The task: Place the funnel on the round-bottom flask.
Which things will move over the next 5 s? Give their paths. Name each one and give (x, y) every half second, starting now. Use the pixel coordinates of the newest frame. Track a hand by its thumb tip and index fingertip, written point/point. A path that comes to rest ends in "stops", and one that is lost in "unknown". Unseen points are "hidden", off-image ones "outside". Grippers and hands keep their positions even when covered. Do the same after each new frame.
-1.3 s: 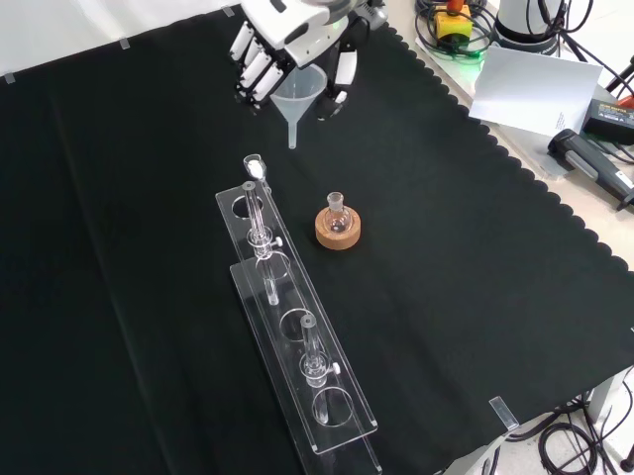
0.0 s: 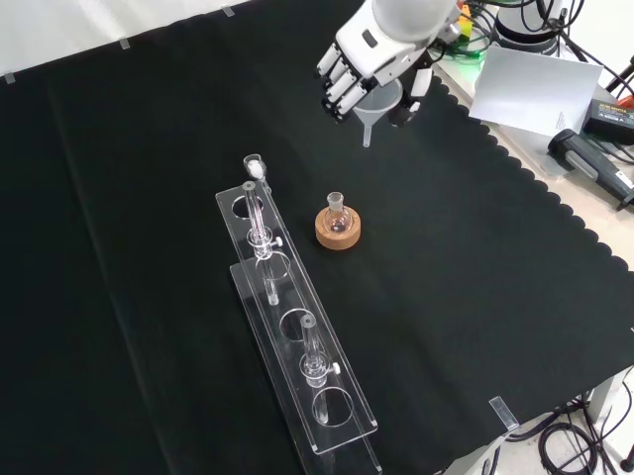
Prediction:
translucent plastic funnel: (374, 105) (365, 117) (355, 130) (344, 141) (334, 151) (332, 153) (332, 157) (332, 155) (342, 163) (348, 163) (344, 152)
white five-fingered robot hand: (395, 124)/(337, 120) (385, 136)/(327, 133) (374, 148)/(317, 146) (364, 159)/(307, 157) (354, 169)/(296, 167) (352, 172)/(295, 170) (353, 176)/(295, 175) (351, 176)/(295, 175) (361, 183)/(305, 183) (366, 183)/(310, 182) (362, 172)/(305, 170)

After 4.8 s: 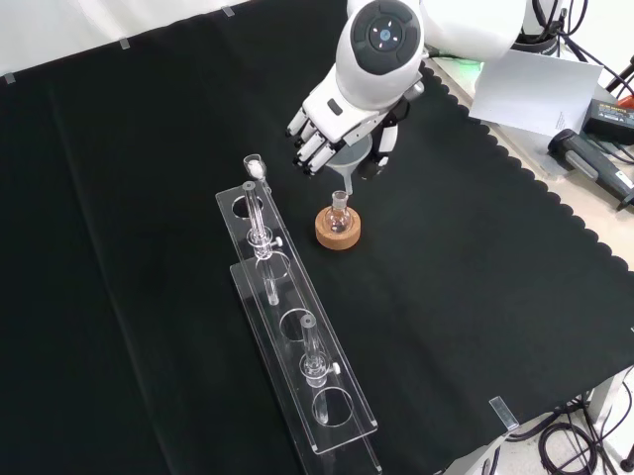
translucent plastic funnel: (347, 156) (340, 144) (338, 148) (336, 151) (334, 154) (334, 160) (334, 166) (333, 171) (333, 173) (338, 181) (340, 183)
white five-fingered robot hand: (365, 176)/(308, 174) (358, 165)/(301, 163) (356, 168)/(300, 166) (354, 171)/(298, 169) (352, 174)/(296, 172) (352, 180)/(297, 179) (352, 185)/(297, 185) (351, 190)/(297, 190) (351, 192)/(295, 194) (359, 196)/(295, 204) (371, 191)/(296, 198)

